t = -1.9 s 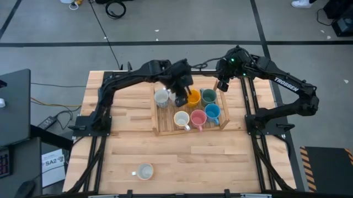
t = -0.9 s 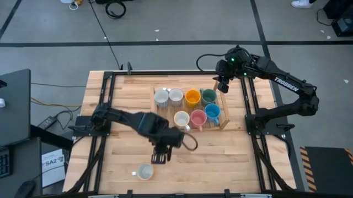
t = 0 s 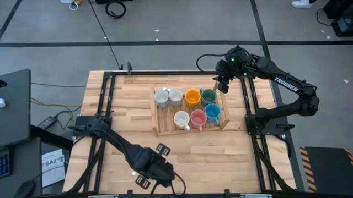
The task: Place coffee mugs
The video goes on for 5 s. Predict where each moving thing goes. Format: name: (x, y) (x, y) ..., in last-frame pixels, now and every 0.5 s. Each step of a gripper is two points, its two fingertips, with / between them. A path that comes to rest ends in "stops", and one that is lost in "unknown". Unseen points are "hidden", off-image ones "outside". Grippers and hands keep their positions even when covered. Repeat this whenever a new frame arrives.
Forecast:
pale gray mug: (145, 171) (145, 171) (145, 171) (145, 171) (145, 171) (152, 169) (169, 153) (174, 138) (174, 138) (174, 140) (171, 142)
robot's left gripper: (160, 164)/(156, 170) (161, 167)/(157, 171) (153, 166)/(149, 170) (152, 166)/(149, 169) (151, 167)/(150, 167) (157, 163)/(156, 164) (171, 144)/(171, 145) (174, 130)/(174, 131) (174, 131)/(174, 132) (174, 134)/(174, 135) (172, 134)/(173, 135)
robot's right gripper: (212, 79)/(214, 75) (212, 79)/(214, 75) (213, 79)/(214, 75) (213, 79)/(214, 75) (213, 79)/(214, 75) (216, 78)/(217, 73) (219, 84)/(219, 79) (221, 90)/(221, 85) (216, 101)/(215, 95) (215, 107)/(214, 102) (215, 109)/(214, 104)

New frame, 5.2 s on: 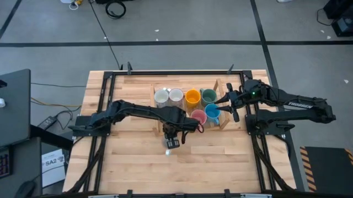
pale gray mug: (170, 142) (172, 130) (169, 127) (168, 122) (168, 120) (168, 118) (167, 116) stops
robot's left gripper: (169, 134)/(169, 135) (170, 124)/(170, 125) (167, 122)/(168, 123) (165, 113)/(166, 114) (165, 113)/(166, 115) (165, 112)/(166, 115) (164, 107)/(166, 112) (164, 104)/(166, 110) (155, 98)/(156, 105) (149, 105)/(149, 112) (143, 105)/(144, 112)

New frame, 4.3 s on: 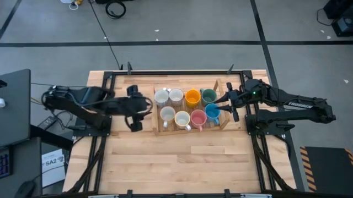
robot's left gripper: (151, 104)/(152, 112) (144, 104)/(145, 111) (141, 108)/(142, 114) (135, 107)/(136, 113) (135, 104)/(137, 109) (135, 101)/(137, 107) (135, 101)/(137, 107) (136, 102)/(137, 107) (136, 102)/(137, 107) (136, 102)/(137, 108) (137, 105)/(138, 110)
robot's right gripper: (215, 108)/(214, 103) (214, 107)/(213, 102) (213, 105)/(213, 100) (213, 104)/(213, 99) (213, 104)/(213, 99) (217, 105)/(216, 100) (219, 108)/(219, 103) (222, 110)/(222, 105) stops

